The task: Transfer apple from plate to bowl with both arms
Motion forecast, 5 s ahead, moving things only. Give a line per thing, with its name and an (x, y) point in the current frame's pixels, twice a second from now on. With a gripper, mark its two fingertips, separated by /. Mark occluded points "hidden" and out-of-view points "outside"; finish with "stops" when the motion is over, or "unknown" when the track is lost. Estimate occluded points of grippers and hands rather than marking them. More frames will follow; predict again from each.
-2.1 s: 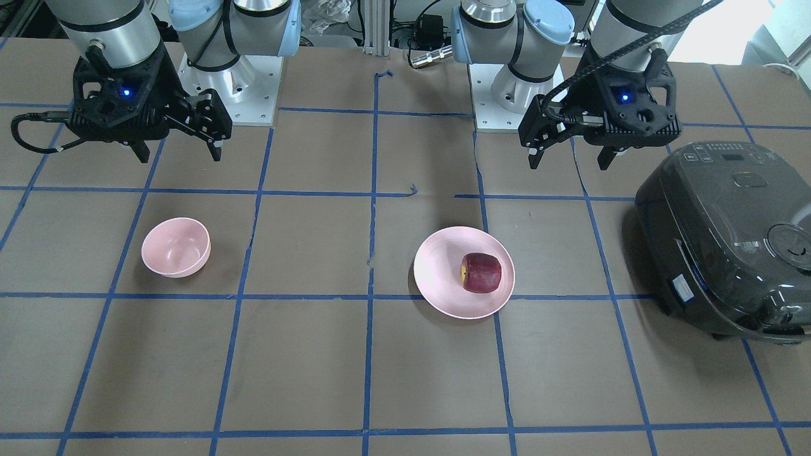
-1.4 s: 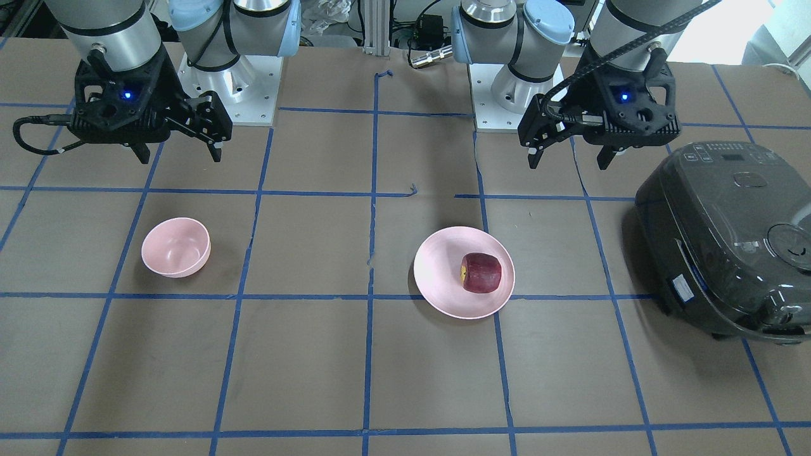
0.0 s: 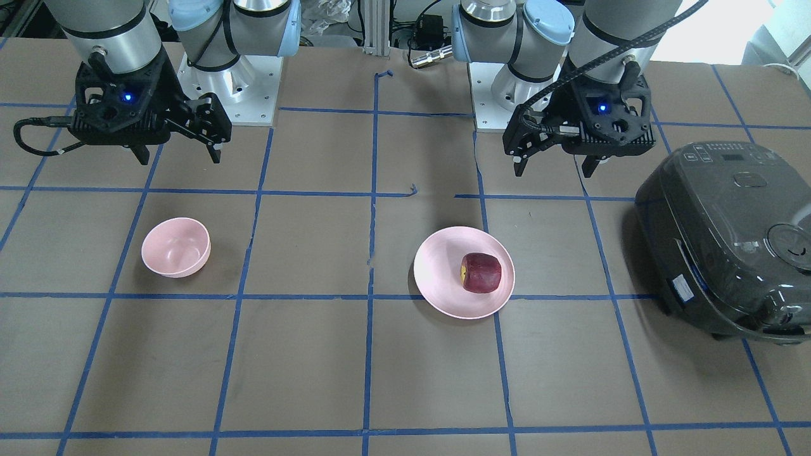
small pink bowl: (176, 247) (176, 247) (176, 247) (176, 247) (176, 247) (176, 247) (177, 248) (178, 249) (179, 251) (216, 242) (254, 235)
robot's left gripper: (582, 173)/(520, 173) (581, 175)/(518, 175) (580, 175)/(518, 175) (578, 180)/(516, 180) (538, 239)/(484, 237) (514, 263)/(467, 263) (506, 271)/(462, 273) (500, 275)/(461, 276) (498, 276)/(464, 278) (507, 273)/(472, 275) (513, 272)/(477, 274)
robot's right gripper: (215, 159)/(150, 160) (215, 158)/(150, 159) (215, 157)/(150, 158) (212, 160)/(147, 161) (178, 192)/(116, 190) (150, 230)/(97, 230) (166, 246)/(120, 246) (172, 252)/(138, 252) (157, 252)/(155, 252) (186, 244)/(184, 244) (265, 228)/(263, 228)

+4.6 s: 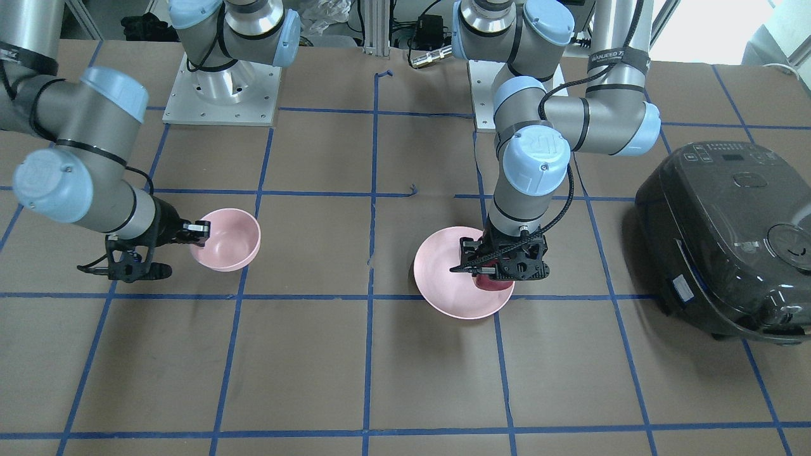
dark red apple: (493, 271) (479, 269) (465, 267) (445, 263) (404, 249) (351, 229) (336, 228) (321, 228) (307, 228) stops
small pink bowl: (226, 239) (262, 234) (299, 229) (307, 231) stops
robot's left gripper: (510, 273)/(474, 274) (512, 272)/(476, 273) (487, 269)/(450, 267) (465, 265)/(427, 262) (430, 253)/(391, 252) (372, 232)/(334, 231) (343, 225)/(306, 226) (327, 230)/(291, 230) (324, 229)/(289, 231) (326, 229)/(287, 231) (326, 226)/(281, 228)
robot's right gripper: (205, 240)/(203, 240) (276, 227)/(274, 227) (286, 231)/(284, 232) (287, 234)/(267, 237) (254, 236)/(208, 239) (166, 236)/(114, 230) (138, 231)/(84, 222) (135, 228)/(80, 219) (136, 228)/(80, 219) (132, 229)/(76, 220) (128, 224)/(71, 215)

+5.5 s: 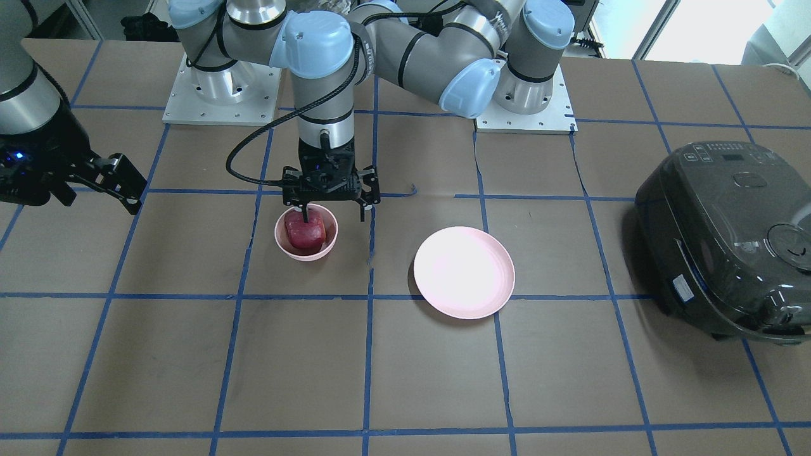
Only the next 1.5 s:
robot's left gripper: (360, 220)/(309, 221) (467, 208)/(411, 210) (547, 177)/(488, 178) (574, 159)/(513, 157)
robot's right gripper: (138, 209)/(77, 200) (187, 185)/(124, 177) (215, 160)/(155, 152) (234, 150)/(173, 144)

